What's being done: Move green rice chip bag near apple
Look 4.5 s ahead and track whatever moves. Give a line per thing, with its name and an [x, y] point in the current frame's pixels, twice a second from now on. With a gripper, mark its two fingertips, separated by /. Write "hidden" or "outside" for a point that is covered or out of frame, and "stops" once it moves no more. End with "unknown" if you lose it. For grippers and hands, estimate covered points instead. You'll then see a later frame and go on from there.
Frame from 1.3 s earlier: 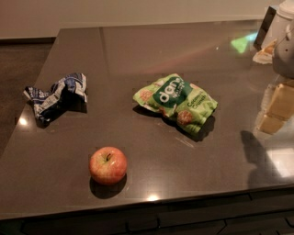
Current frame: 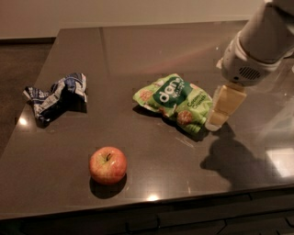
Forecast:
green rice chip bag: [175, 103] [175, 103] [175, 103] [176, 102] [174, 103] [169, 107] [159, 117] [150, 127] [146, 131] [144, 132]
robot gripper: [211, 129]/[218, 66] [197, 127]/[210, 72] [191, 127]/[206, 79] [189, 124]/[201, 92] [188, 121]/[195, 106] [184, 122]/[188, 112] [175, 131]/[179, 121] [167, 142]/[172, 131] [164, 149]/[168, 138] [162, 152]/[167, 141]

